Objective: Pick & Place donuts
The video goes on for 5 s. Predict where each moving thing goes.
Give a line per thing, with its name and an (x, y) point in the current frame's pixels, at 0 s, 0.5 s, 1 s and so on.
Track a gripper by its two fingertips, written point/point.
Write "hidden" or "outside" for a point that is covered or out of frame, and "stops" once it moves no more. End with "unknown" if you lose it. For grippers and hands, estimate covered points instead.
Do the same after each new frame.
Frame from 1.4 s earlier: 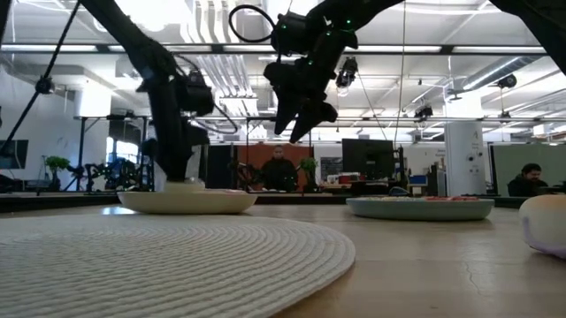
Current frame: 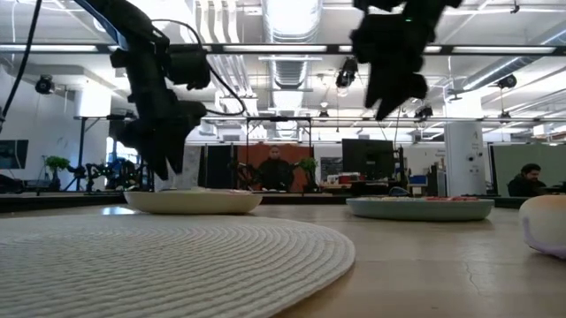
donut with purple icing: (559, 227) (559, 227) (559, 227) (559, 227) (562, 227) (563, 226) (557, 227) (500, 192) (372, 104) (273, 45) (240, 41)
robot's left gripper: (167, 177)/(178, 173) (146, 142)/(158, 141) (158, 100)/(172, 92) (164, 95)/(175, 88) (166, 94)/(174, 89) (166, 94)/(173, 90) (168, 93)/(175, 89) (163, 95)/(170, 91) (163, 68)/(168, 65) (183, 41)/(194, 36) (192, 33)/(204, 28)
robot's right gripper: (366, 107)/(376, 119) (440, 113)/(437, 135) outside/(516, 177) outside outside outside outside (545, 224)/(535, 223) (315, 74)/(317, 78) (262, 29)/(263, 33) (230, 27)/(231, 30)

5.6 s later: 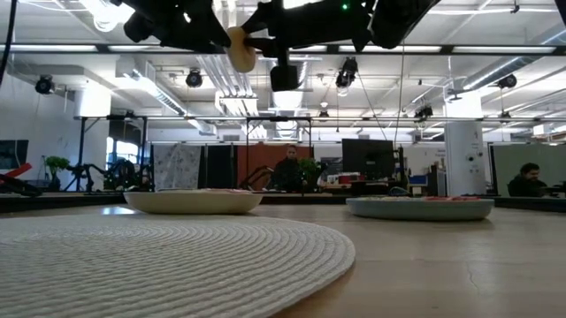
donut with purple icing: (241, 49) (241, 50) (241, 50) (239, 53) (227, 70) (194, 106) (186, 132) (179, 158) (174, 180) (177, 185) (177, 185)
robot's left gripper: (215, 46)/(227, 41) (226, 48)/(239, 43) (231, 52)/(243, 47) (238, 52)/(239, 52) (224, 73)/(225, 73) (180, 108)/(181, 108) (158, 149)/(158, 149) (162, 184)/(161, 185) (157, 184)/(151, 195) (156, 141)/(150, 144) (154, 70)/(155, 53)
robot's right gripper: (234, 36)/(235, 39) (235, 36)/(235, 39) (234, 35)/(235, 38) (230, 33)/(231, 44) (225, 26)/(229, 56) (276, 36)/(288, 65) (317, 33)/(331, 56) (314, 46)/(327, 70) (313, 45)/(326, 68) (313, 44)/(326, 68) (307, 16)/(316, 45)

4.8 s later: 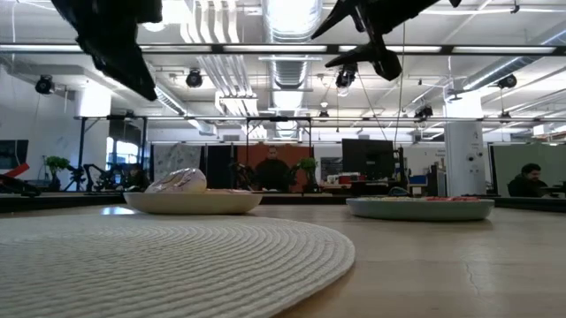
robot's left gripper: (155, 97)/(154, 90) outside (153, 37)/(136, 8) (133, 52)/(115, 25) (131, 81)/(116, 57) (131, 83)/(116, 59) (128, 60)/(111, 35) (127, 67)/(111, 42) stops
robot's right gripper: (313, 40)/(325, 65) outside/(307, 6) (348, 10)/(346, 39) (398, 6)/(388, 36) (435, 2)/(416, 31) (435, 45)/(418, 73) (443, 43)/(426, 71) outside/(455, 12) outside outside outside

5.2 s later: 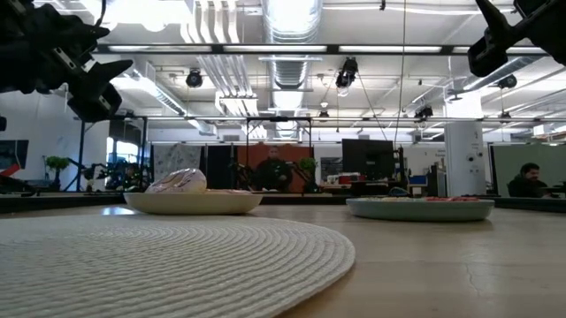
robot's left gripper: (128, 68)/(111, 42) (139, 84)/(124, 74) stops
robot's right gripper: outside outside outside outside outside (495, 22)/(461, 42) (493, 55)/(460, 73) stops

